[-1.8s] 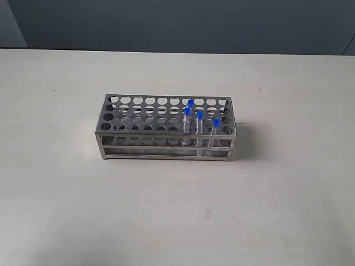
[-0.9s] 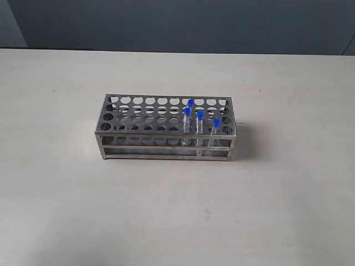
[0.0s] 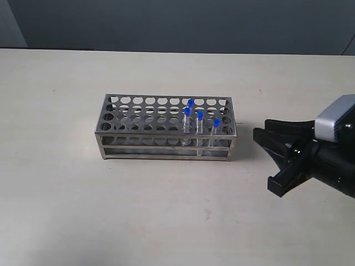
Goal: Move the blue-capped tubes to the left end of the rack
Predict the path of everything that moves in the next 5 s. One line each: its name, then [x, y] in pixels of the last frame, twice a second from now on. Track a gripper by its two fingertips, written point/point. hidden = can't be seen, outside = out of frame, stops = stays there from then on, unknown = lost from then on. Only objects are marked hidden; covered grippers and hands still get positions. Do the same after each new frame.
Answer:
blue-capped clear tube: [214, 136] [214, 136] [214, 136] [214, 135] [214, 132] [216, 114] [186, 71] [119, 65] [114, 81] [114, 89] [114, 97]
robot's right gripper: [255, 131]/[267, 122] [224, 124]/[243, 107] [209, 137]/[224, 121] [200, 130]/[211, 118] [202, 124]/[206, 120] [204, 105]/[208, 101] [195, 55]/[200, 50] [99, 50]/[104, 45] [98, 69]/[103, 65] [98, 76]/[103, 72] [100, 92]/[105, 88]

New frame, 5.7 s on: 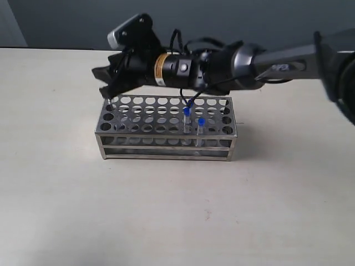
blue-capped clear tube: [199, 137] [199, 137] [199, 137] [199, 137] [201, 135] [202, 124] [174, 69] [140, 68] [113, 97] [114, 108] [115, 114]
robot's right gripper: [94, 74]/[110, 61] [171, 37]/[191, 26] [195, 107]/[213, 96] [193, 120]/[210, 109] [193, 127]/[208, 117] [196, 122]/[207, 116] [184, 46]/[191, 41] [97, 58]/[103, 53] [104, 84]/[109, 78] [100, 95]/[114, 82] [136, 21]/[153, 10]

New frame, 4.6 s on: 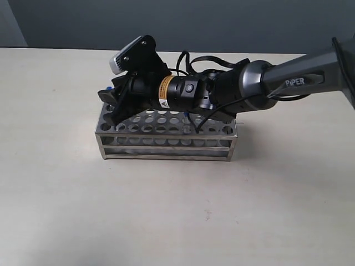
blue-capped clear tube: [186, 127] [186, 127] [186, 127] [186, 128] [186, 127] [186, 121] [185, 114] [146, 100] [108, 90] [107, 103] [109, 117]
robot's right gripper: [100, 95]/[115, 81] [157, 27]/[174, 16] [187, 104]/[204, 93] [179, 121]/[196, 111] [175, 122]/[192, 114] [174, 110]/[182, 106] [175, 109]/[181, 106] [125, 57]/[131, 52] [88, 69]/[94, 64] [86, 81]/[92, 77] [86, 104]/[94, 96]

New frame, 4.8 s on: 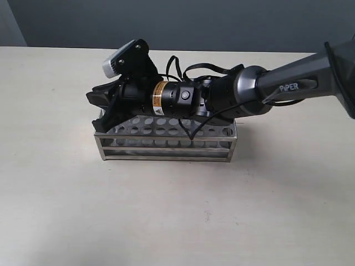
blue-capped clear tube: [108, 113] [111, 125] stops
blue-capped clear tube: [188, 116] [188, 116] [188, 116] [188, 116] [188, 116] [186, 113] [185, 92] [148, 78] [110, 100] [103, 119] [105, 124]
robot's right gripper: [87, 99]/[92, 94] [80, 89]/[93, 79] [153, 43]/[167, 34] [182, 89]/[202, 80] [181, 96]/[201, 88] [183, 96]/[188, 94] [182, 76]/[188, 74] [146, 47]/[151, 43] [76, 86]/[81, 80] [85, 99]/[89, 93] [85, 108]/[92, 99]

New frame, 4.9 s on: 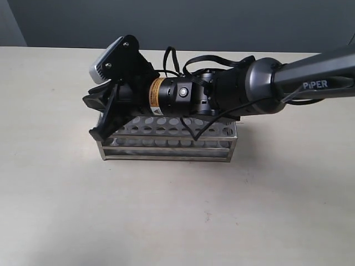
blue-capped clear tube: [104, 122] [107, 129] [109, 134] stops
robot's right gripper: [86, 101]/[91, 94] [77, 105]/[85, 96] outside outside outside outside outside stops

